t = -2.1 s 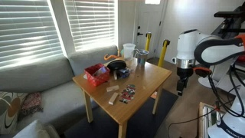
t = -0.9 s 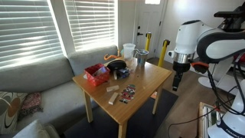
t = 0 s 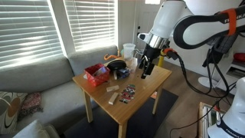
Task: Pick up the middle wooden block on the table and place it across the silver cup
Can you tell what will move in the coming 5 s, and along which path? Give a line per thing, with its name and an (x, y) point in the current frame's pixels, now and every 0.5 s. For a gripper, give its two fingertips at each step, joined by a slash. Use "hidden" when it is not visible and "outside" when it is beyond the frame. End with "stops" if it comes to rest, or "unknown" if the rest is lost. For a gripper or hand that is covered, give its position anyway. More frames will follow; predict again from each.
gripper: (141, 68)/(143, 78) (136, 71)/(139, 81) (136, 72)/(139, 81) (130, 73)/(135, 83) (124, 75)/(129, 84) (122, 77)/(127, 87) (121, 82)/(125, 89) (120, 81)/(124, 89) (119, 83)/(122, 89) (119, 85)/(121, 90) (116, 84)/(120, 90)

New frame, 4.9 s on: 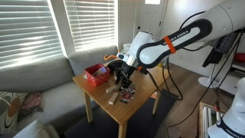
light wooden block: (112, 89) (112, 89) (112, 89) (113, 85) (122, 73) (137, 51) (147, 44) (146, 48) (145, 50) stops
gripper: (117, 84)/(120, 90) (114, 81)/(118, 88) (114, 84)/(118, 90) (115, 86)/(116, 88) (125, 70)/(127, 73) (142, 48)/(143, 50) (150, 43)/(150, 45) (149, 45)/(149, 47) (147, 48)/(146, 50) (145, 43)/(144, 48) (144, 52)/(145, 57)

